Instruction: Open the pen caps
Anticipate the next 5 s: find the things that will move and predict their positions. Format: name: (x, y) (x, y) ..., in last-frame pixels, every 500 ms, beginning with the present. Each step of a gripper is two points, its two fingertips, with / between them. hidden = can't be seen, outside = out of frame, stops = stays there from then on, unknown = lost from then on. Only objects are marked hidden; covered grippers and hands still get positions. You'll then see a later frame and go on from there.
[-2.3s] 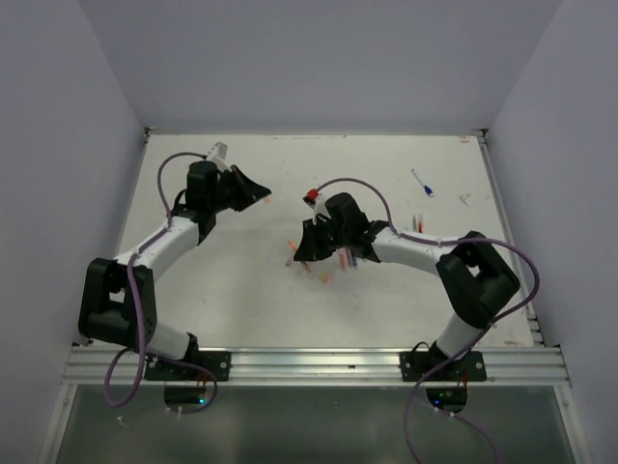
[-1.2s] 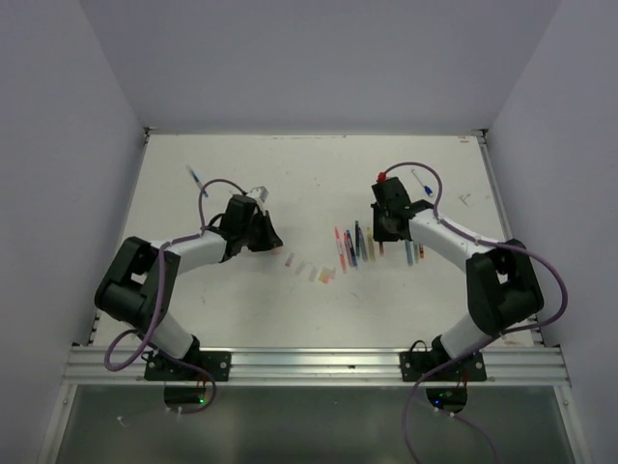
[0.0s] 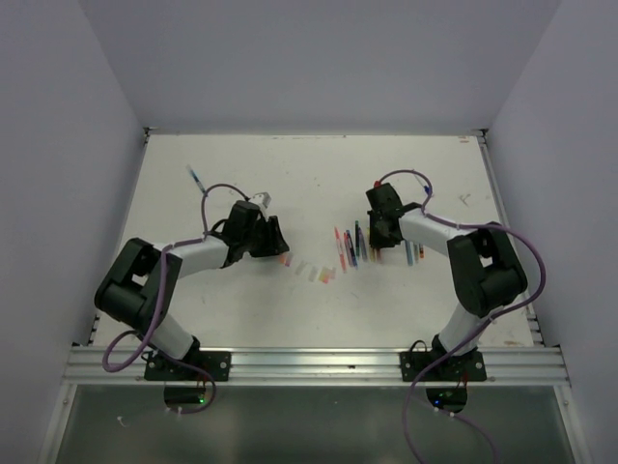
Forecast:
dark teal pen: (197, 181) (197, 181) hidden (197, 181) (198, 180) (212, 191) (258, 208) (296, 218) (302, 228) (304, 245) (302, 251)
clear bluish cap: (190, 170) (190, 170) hidden hidden hidden hidden hidden (299, 199) (303, 209) (302, 226) (299, 232)
robot's left gripper: (276, 249)/(288, 248) (269, 228)/(284, 226) (223, 185)/(240, 176) (194, 196)/(205, 187) (196, 193)/(203, 188) (201, 203)/(201, 203) (261, 213)/(261, 213) (297, 231)/(297, 231) (292, 233)/(305, 232) (286, 222)/(302, 220) (292, 225)/(303, 224)
robot's right gripper: (375, 245)/(379, 245) (370, 242)/(382, 242) (352, 240)/(370, 238) (350, 241)/(367, 239) (349, 242)/(366, 240) (345, 243)/(363, 241) (317, 233)/(334, 234) (295, 220)/(305, 224) (298, 223)/(298, 223) (300, 251)/(301, 251) (297, 249)/(298, 249)

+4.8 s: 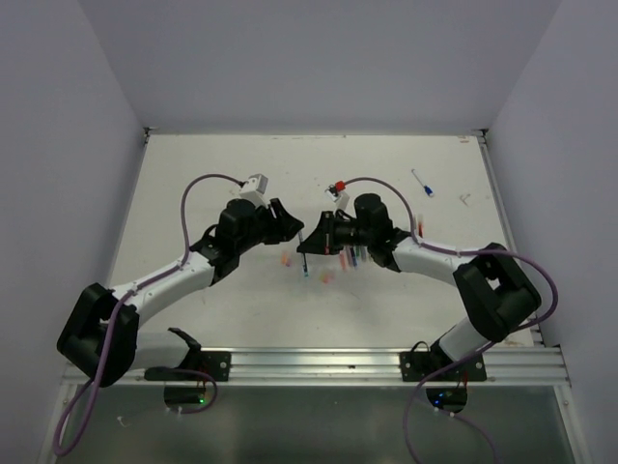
dark teal pen: (303, 251) (301, 251) (307, 247) (309, 259) (324, 249) (363, 244) (371, 238) (370, 243) (364, 246) stops
clear bluish cap: (299, 232) (298, 231) hidden (287, 206) (272, 218) (274, 242) (279, 249) (278, 254) stops
robot's left gripper: (290, 225)/(302, 224) (297, 226)/(302, 225) (299, 225)/(301, 225) (290, 203)/(292, 202) (269, 215)/(272, 214) (272, 240)/(275, 239) (277, 246)/(280, 246) (276, 252)/(279, 252) (274, 252)/(281, 251) (270, 254)/(281, 252) (268, 249)/(281, 247)
robot's right gripper: (298, 249)/(299, 249) (297, 249)/(297, 249) (299, 248)/(300, 247) (309, 251)/(310, 250) (321, 245)/(322, 244) (363, 240)/(364, 240) (370, 233)/(371, 233) (369, 239)/(370, 239) (365, 239)/(371, 239) (371, 229)/(382, 229) (403, 230)/(415, 232)

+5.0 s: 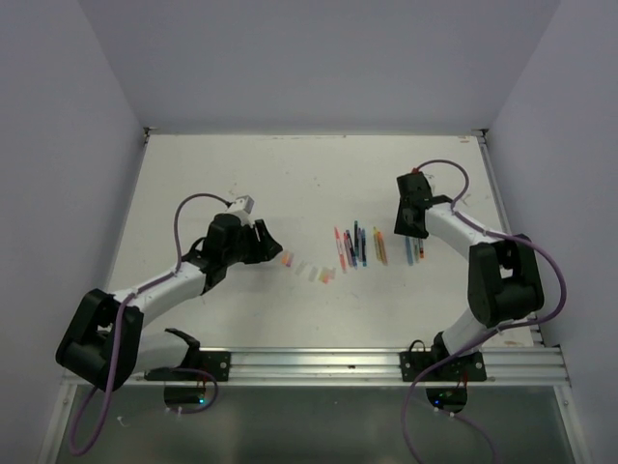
light blue highlighter: (408, 246) (408, 246) (400, 241) (369, 236) (324, 241) (310, 244) (308, 249) (301, 246) hidden (291, 249) (314, 254)
light blue cap: (407, 233) hidden hidden hidden (319, 226) (303, 227) (303, 235) (297, 233) hidden (285, 237) (272, 233)
robot's left gripper: (268, 248)/(281, 247) (269, 250)/(282, 249) (269, 251)/(282, 250) (286, 237)/(298, 236) (301, 233)/(310, 231) (304, 235)/(311, 233) (309, 233)/(309, 233) (303, 233)/(303, 232) (297, 227)/(297, 227) (289, 230)/(289, 230) (263, 208)/(263, 208)
robot's right gripper: (403, 232)/(415, 234) (403, 244)/(413, 245) (403, 246)/(405, 246) (362, 228)/(364, 228) (322, 243)/(323, 243) (308, 246)/(309, 246) (305, 251)/(306, 251) (298, 258)/(299, 258) (301, 249)/(303, 248) (287, 259)/(288, 258) (317, 270)/(319, 268)

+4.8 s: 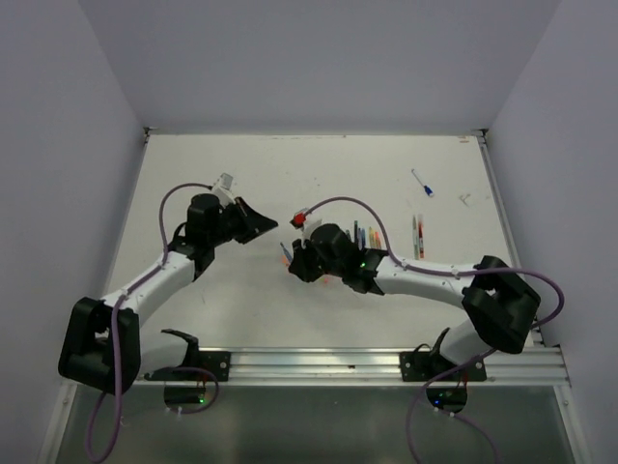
light blue highlighter: (291, 258) (349, 247) (390, 243) (388, 245) (386, 247) (385, 247) (385, 247) (385, 247) (385, 247) (385, 247) hidden
light blue cap: (276, 226) (266, 244) (265, 259) (270, 260) stops
thin grey-green pen: (415, 239) (415, 239) (415, 239) (415, 239) (415, 239) (415, 239) (411, 238) (400, 235) (389, 233) (352, 242) (330, 247)
clear greyish cap: (414, 221) hidden hidden hidden hidden hidden hidden hidden hidden (336, 225) (322, 230)
robot's left gripper: (275, 223)/(275, 223) (257, 221)/(257, 221) (264, 257)/(266, 256) (266, 257)/(274, 255) (261, 254)/(273, 252) (260, 244)/(272, 242) (261, 244)/(273, 243) (262, 245)/(274, 244) (265, 239)/(278, 238) (289, 230)/(300, 227) (308, 230)/(318, 226)
robot's right gripper: (292, 267)/(293, 266) (364, 240)/(367, 240) (389, 250)/(392, 249) (385, 251)/(389, 250) (383, 251)/(392, 251) (404, 228)/(416, 230) (409, 235)/(421, 237) (406, 241)/(413, 242) (402, 238)/(402, 238) (348, 244)/(349, 244) (327, 254)/(328, 254)

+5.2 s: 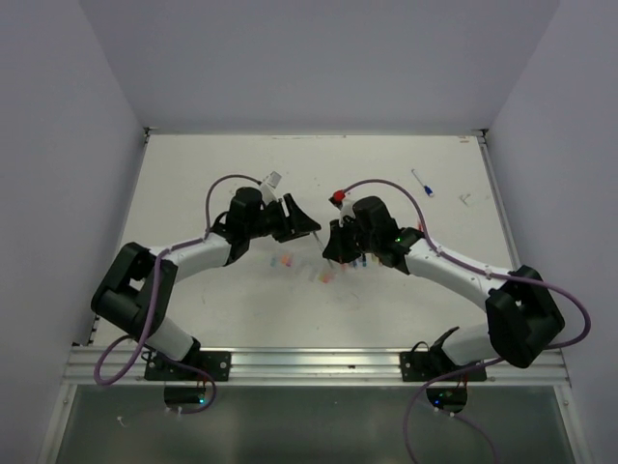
thin grey-green pen: (323, 247) (320, 249) (320, 251) hidden (307, 245) (326, 253) (368, 245) (390, 243) (396, 244) stops
clear greyish cap: (315, 232) (313, 233) (312, 233) hidden (283, 215) (258, 211) (253, 235) (260, 258) (267, 257) (271, 254) (272, 252)
robot's left gripper: (310, 231)/(320, 227) (316, 229)/(317, 228) (315, 228)/(315, 228) (306, 220)/(306, 220) (291, 216)/(291, 216) (258, 198)/(258, 198) (250, 242)/(250, 242) (258, 256)/(258, 256) (262, 258)/(266, 257) stops
robot's right gripper: (325, 254)/(325, 253) (320, 254)/(322, 253) (314, 255)/(315, 255) (314, 245)/(316, 244) (297, 246)/(297, 245) (330, 262)/(331, 261) (368, 240)/(370, 240) (392, 246)/(394, 246) (398, 252)/(400, 252) (389, 248)/(395, 249) (389, 239)/(401, 240)

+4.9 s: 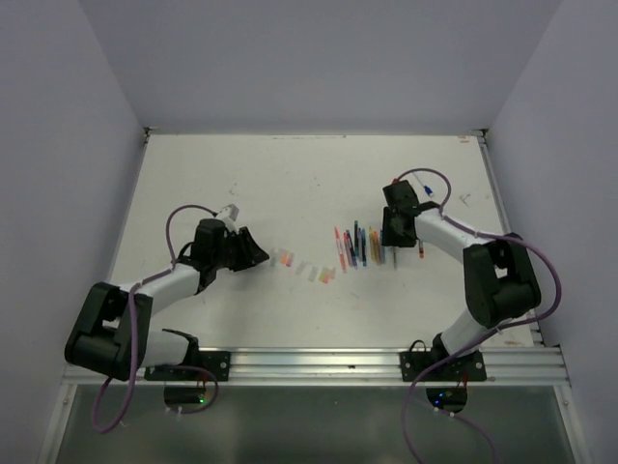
red pen: (421, 237) (421, 237) (421, 237) (397, 237) (339, 243) (316, 255) (308, 261) (308, 260) (304, 256) hidden (304, 278)
clear pinkish cap: hidden (420, 220) hidden hidden (324, 225) (305, 237) (297, 243) (298, 241) (296, 237) hidden (278, 214)
robot's left gripper: (259, 258)/(267, 255) (258, 254)/(268, 252) (259, 255)/(268, 253) (262, 251)/(272, 248) (281, 242)/(289, 238) (294, 244)/(302, 238) (299, 242)/(305, 238) (302, 239)/(302, 238) (299, 234)/(299, 234) (285, 224)/(286, 223) (267, 207)/(267, 207)
robot's right gripper: (388, 244)/(399, 244) (421, 221)/(434, 224) (417, 238)/(425, 239) (406, 233)/(407, 234) (337, 244)/(337, 244) (314, 261)/(314, 260) (309, 265)/(309, 264) (307, 263)/(309, 262) (303, 259)/(303, 259) (299, 253)/(299, 253) (309, 266)/(309, 266)

